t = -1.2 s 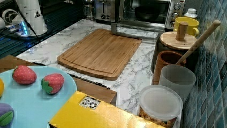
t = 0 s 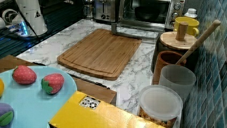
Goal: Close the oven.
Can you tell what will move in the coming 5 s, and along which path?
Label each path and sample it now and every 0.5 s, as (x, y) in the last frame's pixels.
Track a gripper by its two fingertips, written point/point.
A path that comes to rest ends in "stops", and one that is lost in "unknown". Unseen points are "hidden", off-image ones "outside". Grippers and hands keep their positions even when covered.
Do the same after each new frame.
glass toaster oven door: (138, 30) (138, 30) (138, 30) (138, 30) (138, 30) (138, 30) (138, 30) (138, 30) (138, 27) (140, 22) (141, 16)
robot gripper: outside outside outside (133, 38)/(137, 39) (137, 38)/(140, 39) (136, 38)/(139, 39) (133, 39)/(136, 39) (130, 39)/(133, 39) (130, 35)/(133, 35) (135, 24)/(138, 24) (140, 13)/(143, 13)

